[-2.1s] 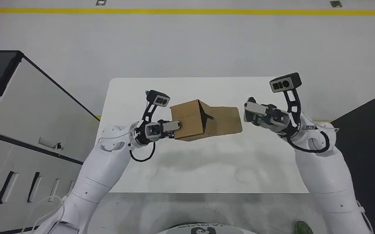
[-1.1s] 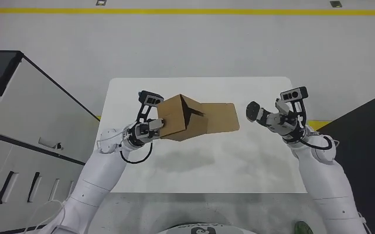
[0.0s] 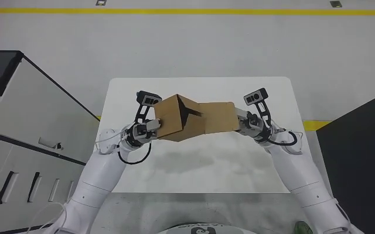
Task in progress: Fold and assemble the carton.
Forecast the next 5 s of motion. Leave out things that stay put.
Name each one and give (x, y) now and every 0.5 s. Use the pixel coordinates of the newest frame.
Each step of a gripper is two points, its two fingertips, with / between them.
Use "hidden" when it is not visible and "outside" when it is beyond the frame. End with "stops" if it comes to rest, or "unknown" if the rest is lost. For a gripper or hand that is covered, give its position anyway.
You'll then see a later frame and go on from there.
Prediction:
brown cardboard carton: (188, 118) (189, 118) (190, 119) (190, 120) (191, 121) (193, 123) (194, 123) (195, 124) (196, 125) stops
robot's left gripper: (185, 125)/(161, 123) (185, 125)/(161, 123) (185, 126)/(161, 124) (185, 126)/(162, 125) (187, 128)/(168, 128) (188, 128)/(174, 130) (188, 127)/(178, 130) (190, 127)/(183, 132) (190, 128)/(185, 133) stops
robot's right gripper: (229, 111)/(219, 115) (237, 114)/(221, 118) (240, 114)/(224, 117) (233, 114)/(222, 117) (228, 116)/(225, 117) (222, 117)/(222, 117) (222, 116)/(220, 117) (222, 118)/(220, 119) (220, 121)/(219, 121) (218, 125)/(215, 126) (215, 126)/(213, 127)

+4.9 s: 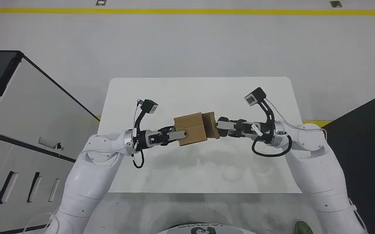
robot's right gripper: (215, 126)/(214, 127) (213, 128)/(212, 128) (212, 129)/(212, 129) stops

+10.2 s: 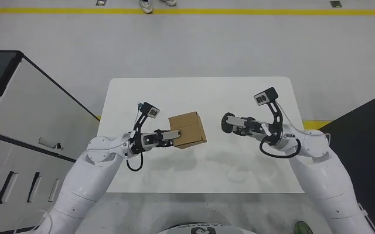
brown cardboard carton: (187, 130) (185, 127) (183, 124) (182, 121) (185, 121) (189, 121) (191, 121) stops
robot's left gripper: (187, 135)/(180, 134) (188, 135)/(179, 132) (185, 131)/(170, 122) (186, 130)/(164, 118) (194, 132)/(172, 118) (197, 131)/(175, 118) (196, 131)/(174, 119) (196, 133)/(174, 120) (195, 131)/(173, 119) (197, 132)/(175, 119) (198, 131)/(176, 118)
robot's right gripper: (225, 120)/(219, 122) (242, 117)/(222, 121) (238, 140)/(224, 115) (232, 145)/(224, 113) (220, 144)/(213, 111) (212, 146)/(208, 112) (209, 148)/(203, 111) (205, 146)/(198, 112) (206, 144)/(201, 109) (205, 136)/(202, 111) (205, 132)/(203, 109)

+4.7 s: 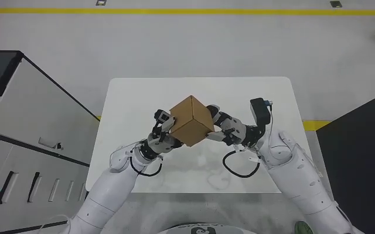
brown cardboard carton: (192, 121) (193, 121) (209, 110) (224, 102) (228, 104) (218, 114) (213, 116) (210, 116) (210, 116) (209, 115) (205, 113)
robot's left gripper: (197, 132)/(175, 119) (200, 134)/(171, 117) (199, 136)/(163, 116) (193, 136)/(158, 116) (193, 135)/(158, 116) (193, 135)/(158, 116) (186, 132)/(153, 114) (173, 131)/(137, 114) (138, 113)/(111, 103) (127, 106)/(112, 104) (111, 98)/(108, 104)
robot's right gripper: (205, 134)/(202, 110) (206, 132)/(204, 109) (212, 128)/(209, 106) (246, 112)/(233, 94) (247, 115)/(233, 96) (232, 133)/(225, 104) (229, 136)/(229, 97) (225, 138)/(229, 98) (222, 135)/(232, 94) (218, 137)/(228, 95) (216, 137)/(227, 98)

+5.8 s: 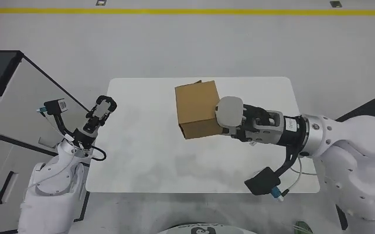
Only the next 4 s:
brown cardboard carton: (199, 110) (198, 108) (195, 106) (193, 109) (192, 114) (199, 106) (201, 102) (225, 81) (234, 75)
robot's right gripper: (212, 127)/(217, 107) (212, 125)/(210, 114) (212, 117)/(213, 116) (211, 114)/(214, 125) (208, 117)/(213, 131) (210, 116)/(225, 117) (208, 120)/(227, 106) (225, 102)/(262, 74) (231, 101)/(265, 71)

